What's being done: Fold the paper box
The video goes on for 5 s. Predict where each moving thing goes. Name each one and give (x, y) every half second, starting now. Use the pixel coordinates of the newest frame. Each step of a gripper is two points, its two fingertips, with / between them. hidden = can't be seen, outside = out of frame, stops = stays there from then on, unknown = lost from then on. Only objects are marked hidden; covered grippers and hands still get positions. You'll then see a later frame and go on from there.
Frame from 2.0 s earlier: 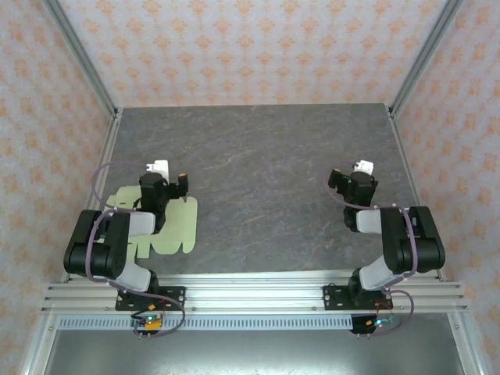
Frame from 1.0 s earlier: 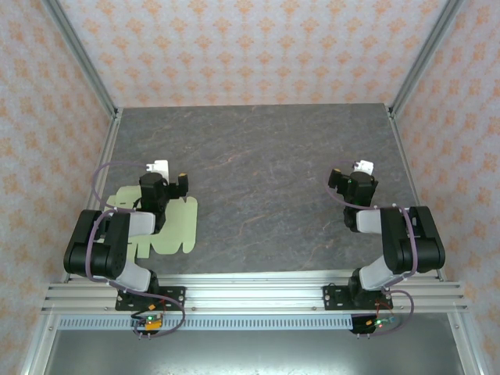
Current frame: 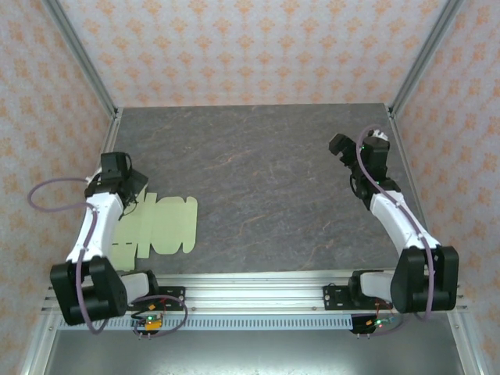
light green paper box blank: (146, 226) (163, 213) (206, 202) (230, 195) (229, 193) (236, 169) (240, 145) (246, 149) (253, 158) (260, 168) (268, 173)
robot's left gripper: (120, 207)/(137, 182) (148, 229)/(158, 204) (214, 210)/(230, 189) (229, 205)/(243, 185) (229, 205)/(243, 184) (213, 191)/(225, 168) (177, 165)/(192, 142) (178, 191)/(194, 170) (210, 161)/(229, 152) (219, 151)/(233, 149) (237, 163)/(238, 164)
robot's right gripper: (338, 139)/(359, 154) (320, 148)/(341, 161) (315, 153)/(333, 168) (278, 174)/(293, 184) (251, 185)/(259, 189) (259, 169)/(259, 169) (259, 144)/(260, 143) (258, 211)/(266, 195) (277, 151)/(304, 149) (288, 149)/(309, 154) (292, 150)/(306, 166)

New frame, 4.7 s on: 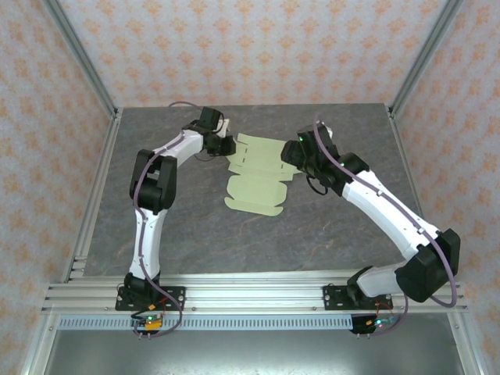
light green paper box blank: (261, 170) (272, 175) (282, 178) (283, 176) (282, 179) (283, 178) (284, 174) (285, 171) (287, 169) (290, 170) (291, 172)
robot's left gripper: (231, 151)/(234, 151) (241, 161)/(242, 161) (247, 159)/(247, 159) (249, 161)/(249, 161) (247, 161)/(247, 161) (239, 159)/(248, 161) (216, 167)/(235, 168) (224, 175)/(241, 181) (239, 177)/(253, 185) (250, 179)/(262, 188) (247, 177)/(262, 186)
robot's right gripper: (289, 151)/(307, 158) (288, 150)/(299, 172) (291, 136)/(294, 162) (282, 130)/(285, 158) (279, 134)/(280, 146) (280, 149)/(280, 150) (279, 148)/(279, 148) (273, 146)/(273, 146) (271, 150)/(271, 150) (271, 155)/(271, 155) (272, 154)/(272, 155)

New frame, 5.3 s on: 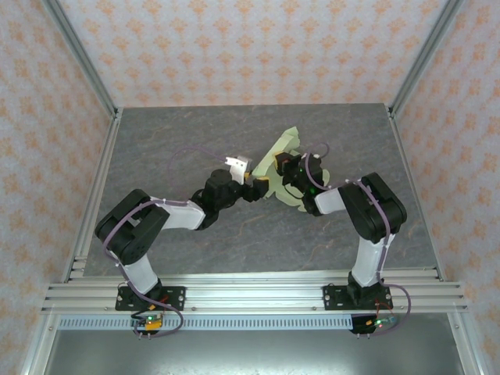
light green paper box blank: (291, 173) (291, 173) (294, 176) (295, 174) (295, 173) (298, 177) (298, 184) (298, 192) (298, 195) (299, 198) (302, 198)
robot's left gripper: (252, 172)/(268, 179) (255, 177)/(268, 182) (262, 180)/(263, 181) (264, 175)/(265, 176) (267, 175)/(267, 175) (266, 179)/(267, 179) (266, 181)/(266, 182) (265, 181)/(266, 181) (267, 184)/(267, 184) (265, 184)/(267, 185) (249, 182)/(259, 187)
robot's right gripper: (275, 155)/(275, 155) (277, 152)/(277, 152) (280, 152)/(280, 156) (287, 158)/(299, 164) (272, 202)/(287, 189) (282, 181)/(292, 177) (283, 181)/(293, 182) (288, 159)/(292, 176) (292, 154)/(291, 163) (289, 164)/(289, 167) (294, 167)/(294, 169)

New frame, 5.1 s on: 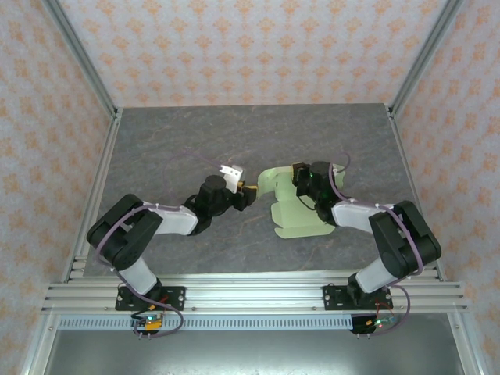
light green paper box blank: (302, 198) (301, 197) (301, 197) (301, 197) (300, 197) (298, 195) (297, 196) (296, 198) (283, 201) (274, 206) (270, 213)
robot's left gripper: (245, 182)/(255, 188) (242, 174)/(252, 178) (259, 178)/(268, 184) (267, 183)/(276, 189) (271, 185)/(277, 189) (271, 181)/(278, 185) (272, 181)/(279, 185) (274, 179)/(279, 181) (273, 177)/(274, 178) (258, 172)/(260, 173) (257, 184)/(259, 186)
robot's right gripper: (294, 166)/(294, 167) (292, 165)/(292, 167) (288, 166)/(288, 167) (287, 166)/(287, 167) (288, 168)/(288, 169) (289, 168)/(288, 170) (288, 171)/(288, 174) (290, 171)/(290, 175) (291, 177)/(294, 186) (303, 165)/(318, 171) (276, 188)/(291, 187)

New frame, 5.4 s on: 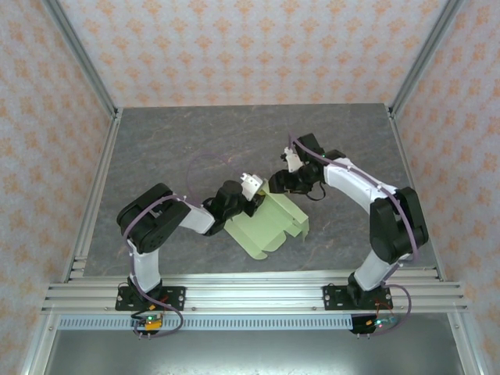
light green paper box blank: (266, 219) (272, 219) (276, 217) (275, 215) (272, 214) (264, 208) (246, 194) (245, 196) (246, 197) (248, 195) (251, 191)
robot's left gripper: (260, 189)/(263, 193) (262, 194)/(262, 195) (264, 191)/(269, 194) (256, 180)/(264, 186) (267, 185)/(268, 186) (250, 179)/(251, 179) (227, 170)/(228, 171) (228, 172)/(229, 172) (229, 172)/(229, 172) (229, 174)/(230, 174) (236, 169)/(237, 169)
robot's right gripper: (271, 190)/(285, 190) (269, 191)/(281, 193) (274, 191)/(286, 193) (271, 190)/(283, 192) (272, 189)/(285, 192) (297, 182)/(314, 177) (289, 178)/(305, 173) (272, 176)/(289, 172) (266, 181)/(284, 177) (284, 180)/(301, 168) (282, 182)/(295, 169)

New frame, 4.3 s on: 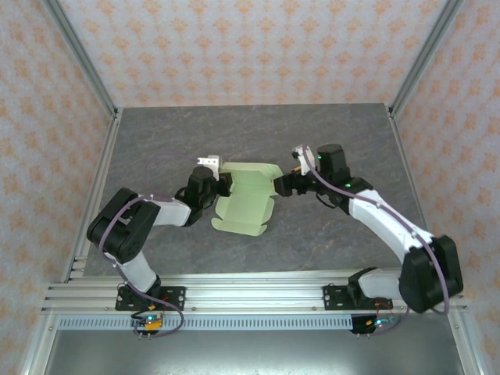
light green paper box blank: (247, 196) (249, 193) (252, 189) (255, 183) (257, 185) (256, 185) (256, 187) (257, 186) (259, 187) (259, 191) (262, 193)
robot's left gripper: (228, 174)/(229, 174) (234, 167)/(235, 167) (237, 171)/(238, 171) (239, 166)/(240, 166) (243, 168)/(244, 168) (244, 170)/(245, 170) (241, 171)/(242, 171) (241, 172)/(242, 172) (244, 174)/(244, 173) (245, 177)/(246, 177) (243, 178)/(244, 178)
robot's right gripper: (274, 181)/(291, 173) (286, 189)/(300, 174) (276, 172)/(289, 159) (282, 168)/(293, 157) (289, 163)/(296, 158) (274, 173)/(281, 168) (266, 176)/(277, 169) (272, 172)/(285, 164) (288, 164)/(297, 160) (274, 179)/(280, 175) (275, 174)/(284, 170)

